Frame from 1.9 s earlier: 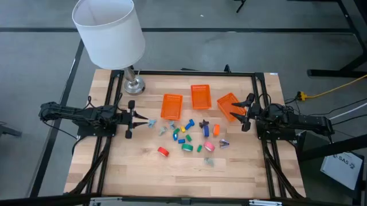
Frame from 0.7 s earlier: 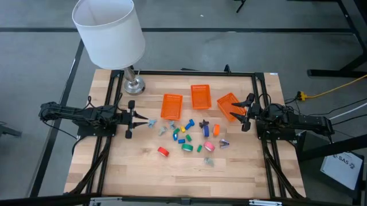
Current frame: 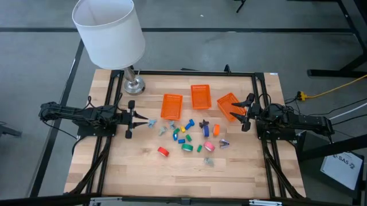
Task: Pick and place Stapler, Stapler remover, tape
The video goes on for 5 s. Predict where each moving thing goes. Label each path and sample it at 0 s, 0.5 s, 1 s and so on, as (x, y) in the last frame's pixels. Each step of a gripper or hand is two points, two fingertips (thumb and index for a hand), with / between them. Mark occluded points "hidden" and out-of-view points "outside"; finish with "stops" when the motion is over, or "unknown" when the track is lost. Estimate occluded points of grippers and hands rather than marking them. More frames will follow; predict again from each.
black monitor: hidden hidden (364, 171) (360, 158) (357, 151) stops
human hand: outside outside (362, 196)/(365, 191) (350, 181)/(354, 176) outside outside outside outside outside outside outside
robot's right gripper: (230, 113)/(231, 104) (230, 113)/(231, 104) (229, 114)/(230, 106) (227, 116)/(228, 108) (226, 117)/(228, 109) (224, 120)/(225, 112) (221, 129)/(220, 120) (214, 146)/(212, 137) (210, 151)/(210, 142) stops

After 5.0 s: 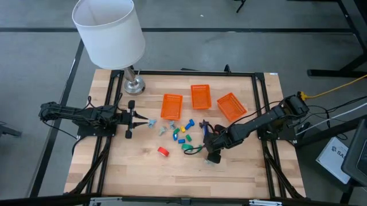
pink tape roll: hidden hidden (204, 134) (203, 114) (202, 94) hidden hidden hidden hidden hidden (200, 89)
robot's right gripper: (209, 149)/(210, 144) (209, 145)/(209, 141) (206, 137)/(206, 132) (200, 113)/(201, 108) (203, 97)/(203, 93) (201, 94)/(201, 91) (200, 93)/(200, 90) (202, 91)/(202, 86) (200, 89)/(200, 83) (197, 93)/(197, 87) (200, 124)/(202, 118)

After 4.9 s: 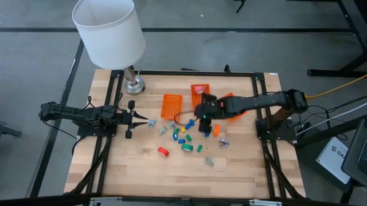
purple tape roll: (206, 131) hidden hidden hidden hidden hidden hidden hidden hidden hidden (206, 109)
robot's right gripper: (199, 118)/(200, 112) (200, 134)/(202, 128) (203, 132)/(208, 129) (206, 133)/(212, 130) (205, 133)/(211, 131) (204, 133)/(209, 131) (203, 132)/(208, 130) (203, 132)/(208, 130) (203, 134)/(208, 131) (205, 131)/(208, 129) (208, 115)/(210, 113)

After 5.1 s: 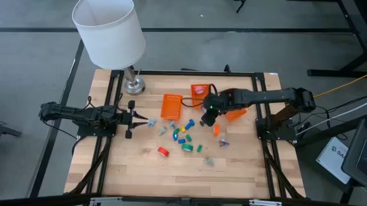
purple tape roll: (206, 109) (205, 94) (204, 89) (201, 94) stops
robot's right gripper: (208, 112)/(210, 109) (208, 98)/(209, 94) (207, 92)/(207, 88) (205, 97)/(204, 93) (204, 97)/(203, 93) (203, 96)/(203, 91) (205, 94)/(205, 87) (206, 97)/(207, 90) (208, 100)/(211, 94) (208, 104)/(214, 100) (207, 114)/(215, 113)

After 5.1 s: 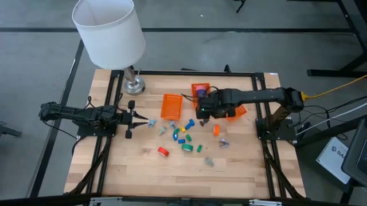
orange tape roll: (216, 130) (216, 130) (216, 130) (216, 130) (216, 130) (216, 130) (216, 130) (216, 130) (214, 129) (210, 123) (209, 117)
robot's right gripper: (207, 116)/(215, 116) (212, 124)/(220, 124) (211, 128)/(219, 128) (210, 128)/(218, 129) (207, 126)/(215, 127) (210, 126)/(220, 128) (211, 129)/(223, 132) (213, 129)/(218, 131) (211, 128)/(215, 129) (208, 123)/(213, 124) (209, 116)/(213, 117)

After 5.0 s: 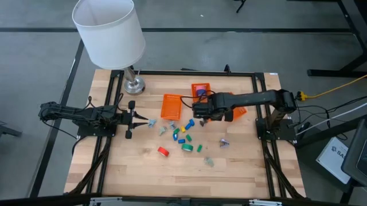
orange tape roll: (209, 117) hidden (202, 96) (202, 95) (201, 96) (202, 98) (202, 98) (202, 98) (202, 98) (202, 98) hidden
robot's right gripper: (209, 116)/(213, 117) (211, 106)/(215, 104) (210, 97)/(213, 94) (208, 100)/(207, 95) (205, 97)/(204, 93) (204, 99)/(204, 95) (205, 97)/(204, 92) (204, 97)/(204, 92) (203, 95)/(203, 90) (201, 101)/(201, 96) (197, 113)/(197, 107)

